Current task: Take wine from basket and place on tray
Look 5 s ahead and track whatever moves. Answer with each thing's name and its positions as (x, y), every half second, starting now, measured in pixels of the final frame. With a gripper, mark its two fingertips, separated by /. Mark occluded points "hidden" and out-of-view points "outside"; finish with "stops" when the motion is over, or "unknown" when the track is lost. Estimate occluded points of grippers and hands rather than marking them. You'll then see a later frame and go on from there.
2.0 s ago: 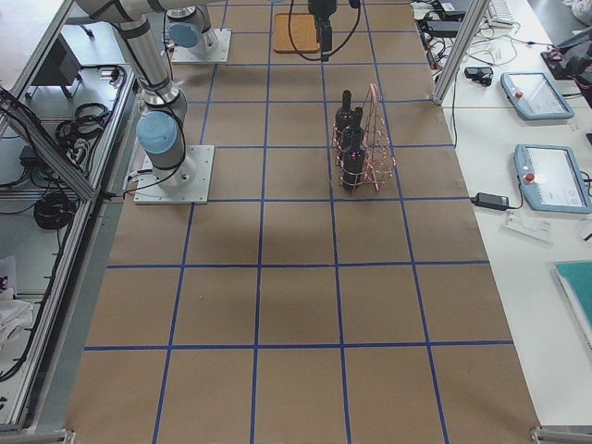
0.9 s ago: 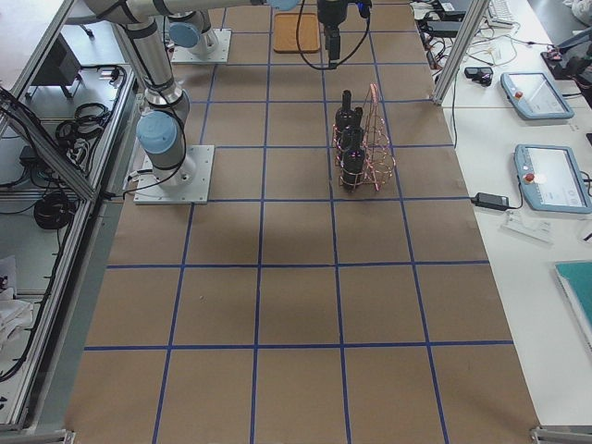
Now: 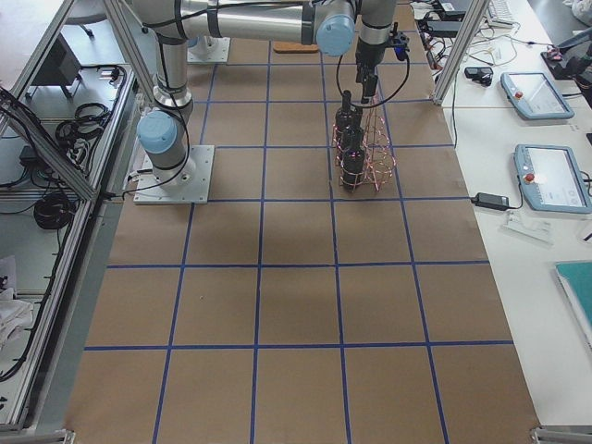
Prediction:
dark wine bottle: (354, 142) (354, 142) (354, 142) (354, 139) (355, 123) (341, 108) (325, 99) (309, 92) (292, 84) (299, 76) (303, 69)
robot's right gripper: (360, 81)/(365, 100) (355, 100)/(361, 119) (355, 108)/(359, 121) (356, 111)/(358, 118) (358, 88)/(361, 95) (344, 64)/(346, 71) (311, 59)/(312, 66) (290, 59)/(290, 65) (293, 49)/(292, 54) (302, 42)/(301, 47) (306, 36)/(304, 41)

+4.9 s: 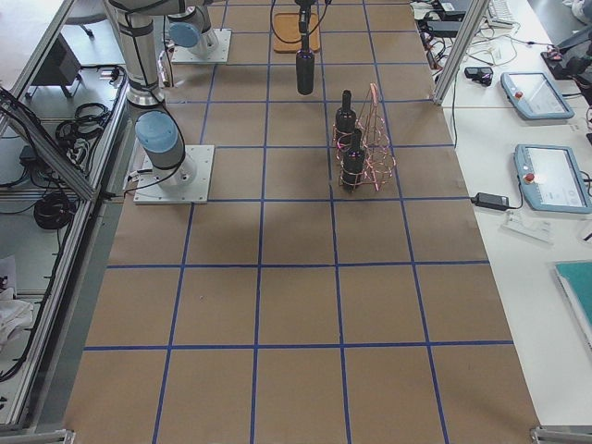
dark wine bottle: (304, 69) (300, 69) (289, 69) (281, 70) stops
robot's left gripper: outside outside outside outside outside outside outside outside/(298, 3) (293, 22)/(288, 36) (289, 39)/(283, 52) (285, 39)/(279, 50)
robot's right gripper: (305, 37)/(304, 42) (302, 37)/(301, 41) (289, 37)/(288, 42) (282, 38)/(281, 42) (281, 38)/(281, 43) (284, 30)/(283, 39) (293, 22)/(292, 37) (304, 34)/(305, 51) (312, 36)/(313, 54) stops

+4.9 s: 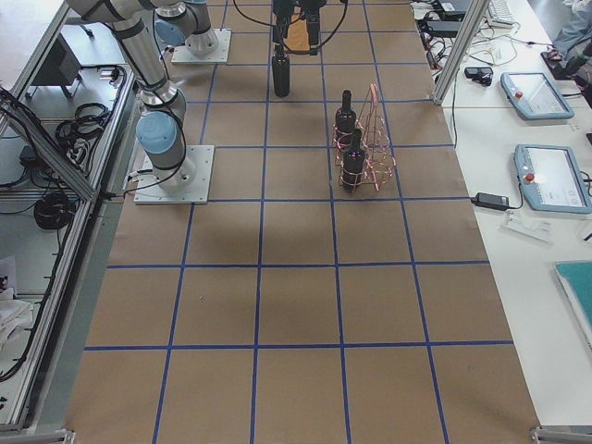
dark wine bottle: (280, 71) (281, 73) (281, 74) (285, 68) (295, 36) (298, 22) (298, 16) stops
robot's left gripper: (287, 39)/(280, 51) (282, 40)/(278, 48) (282, 44)/(280, 49) (285, 39)/(283, 43) outside/(300, 4) outside outside outside stops
robot's right gripper: (314, 37)/(314, 54) (313, 40)/(314, 56) (307, 33)/(308, 49) (303, 32)/(303, 48) (298, 39)/(299, 55) (295, 32)/(296, 49) (294, 30)/(295, 47) stops

